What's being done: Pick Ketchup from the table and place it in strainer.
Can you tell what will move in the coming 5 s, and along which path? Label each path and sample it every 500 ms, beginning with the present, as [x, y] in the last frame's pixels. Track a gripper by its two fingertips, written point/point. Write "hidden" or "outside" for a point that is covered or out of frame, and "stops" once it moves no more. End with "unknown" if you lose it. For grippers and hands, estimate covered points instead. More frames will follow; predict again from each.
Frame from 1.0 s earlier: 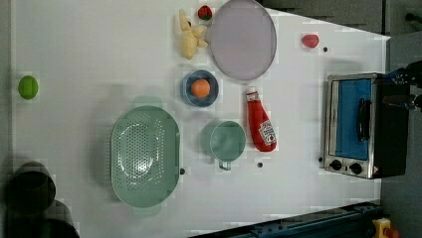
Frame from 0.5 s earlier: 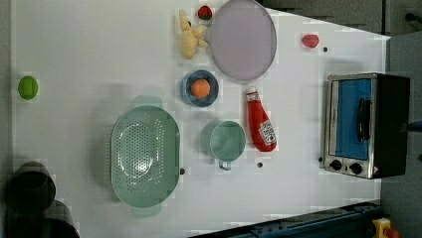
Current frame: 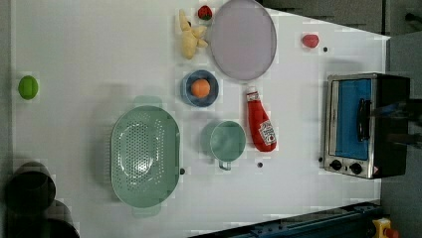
red ketchup bottle: [260, 123] [260, 123] [260, 123] [260, 123] [260, 123] [263, 121] [271, 118] [298, 113] [255, 131] [208, 144] [178, 150]
black two-finger gripper: [371, 112]/[384, 137] [321, 126]/[339, 131] [296, 129]/[316, 129] [270, 134]/[289, 134] [251, 135]/[271, 135] [252, 135]/[269, 134] [257, 134]/[273, 134] [279, 133]/[300, 135] [235, 156]/[258, 160] [196, 167]/[219, 171] [175, 166]/[200, 168]

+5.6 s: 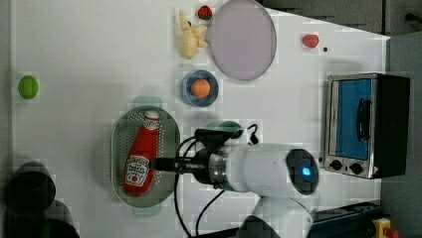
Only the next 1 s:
black two-finger gripper: [150, 164]/[176, 165] [246, 141]/[268, 154] [342, 118]/[360, 143]

